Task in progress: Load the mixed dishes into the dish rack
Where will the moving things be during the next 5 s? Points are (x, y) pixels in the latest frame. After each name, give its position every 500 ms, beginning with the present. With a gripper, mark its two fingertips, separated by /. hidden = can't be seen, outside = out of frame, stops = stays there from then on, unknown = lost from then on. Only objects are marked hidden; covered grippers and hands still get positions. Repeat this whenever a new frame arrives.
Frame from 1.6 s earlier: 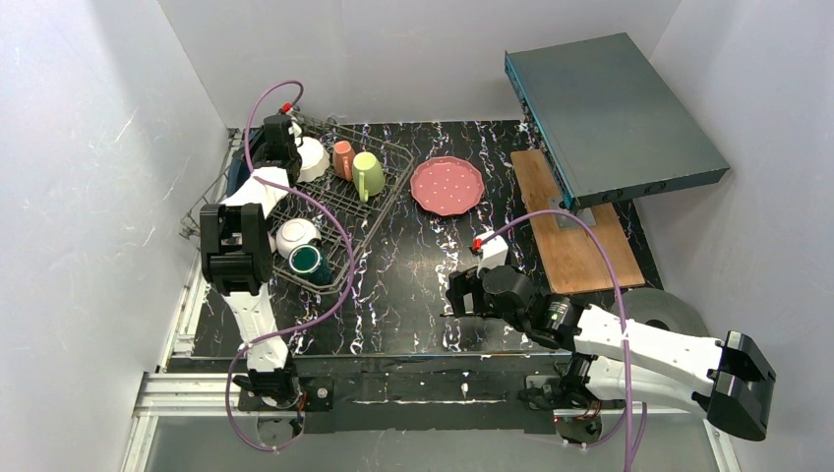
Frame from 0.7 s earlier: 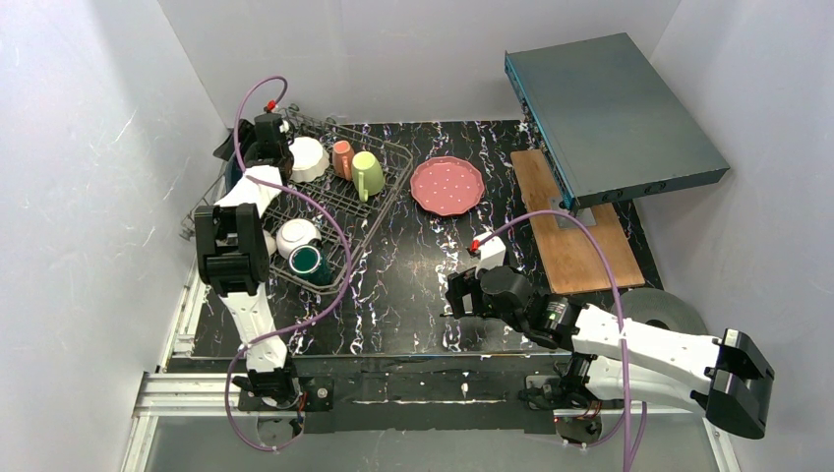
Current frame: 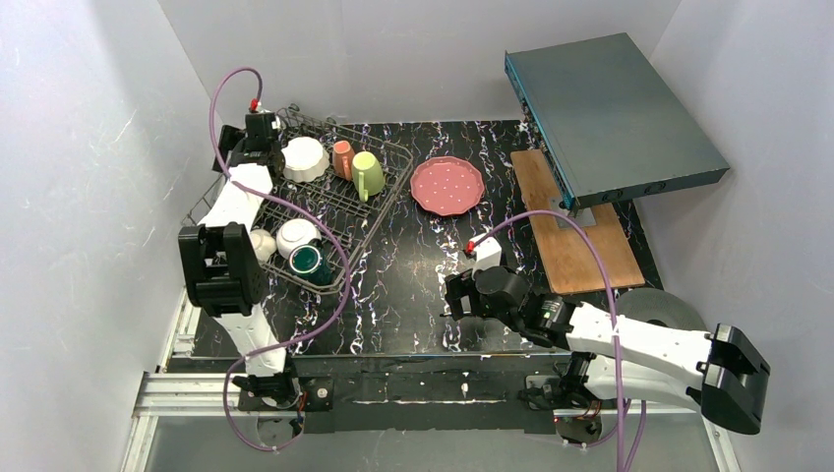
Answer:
pink dotted plate: (447, 185) (447, 185) (447, 185) (446, 186) (446, 186) (445, 186) (443, 186) (439, 192) (434, 219) (426, 247) (421, 264)
robot's left gripper: (216, 165)/(248, 175) (243, 177)/(282, 172) (305, 200)/(338, 206) (314, 210)/(349, 227) (316, 211)/(351, 229) (312, 211)/(348, 227) (309, 213)/(346, 227) (309, 215)/(345, 229) (318, 216)/(351, 231) (387, 252)/(403, 286) (418, 292)/(422, 326)
robot's right gripper: (446, 295)/(480, 280) (455, 284)/(489, 273) (453, 259)/(491, 257) (441, 202)/(477, 213) (446, 188)/(476, 206) (458, 199)/(482, 215) (461, 207)/(473, 216) (465, 215)/(465, 215) (468, 252)/(469, 252) (460, 269)/(460, 269) (460, 275)/(460, 275)

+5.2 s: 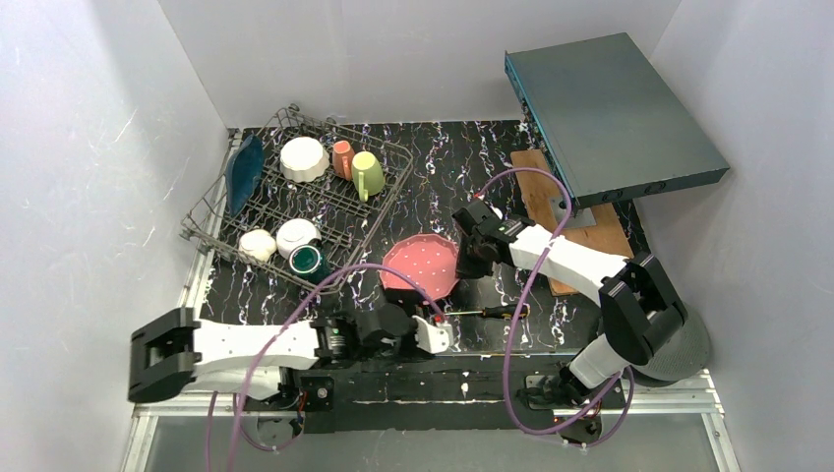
pink dotted plate: (421, 267) (420, 272) (422, 267) hidden (362, 209) (329, 182) (339, 202) (334, 200) stops
robot's left gripper: (419, 292)/(423, 326) (425, 281)/(426, 302) (426, 277)/(426, 281) (426, 280)/(427, 286) (410, 272)/(414, 278) (353, 197)/(359, 201) (339, 187)/(344, 189) (340, 204)/(345, 207) (334, 198)/(339, 201) stops
robot's right gripper: (460, 275)/(460, 275) (460, 279)/(461, 279) (461, 276)/(461, 276) (450, 265)/(471, 268) (486, 215)/(525, 217) (482, 231)/(520, 232) (473, 228)/(511, 228) (465, 225)/(503, 225) stops

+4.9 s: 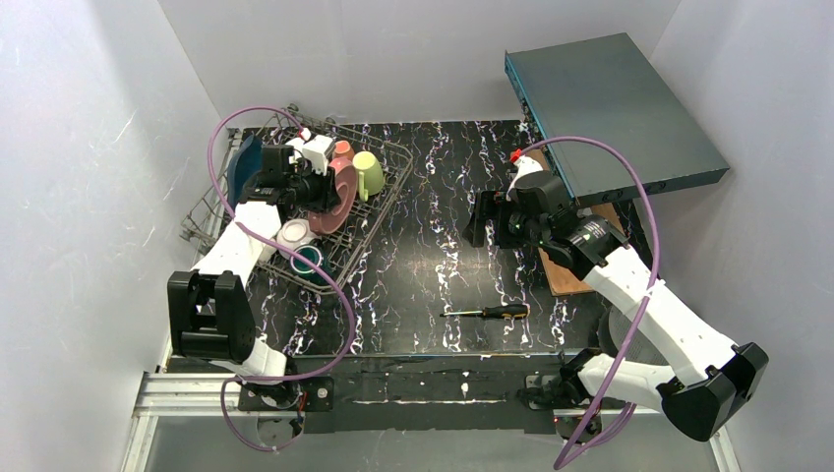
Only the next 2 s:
robot's left gripper: (335, 196)/(340, 198) (330, 191)/(342, 196) (321, 182)/(349, 195) (308, 179)/(341, 193) (273, 171)/(316, 185)
robot's right gripper: (465, 232)/(501, 231) (464, 230)/(500, 230) (463, 231)/(500, 230) (465, 231)/(501, 230) (488, 196)/(527, 189)

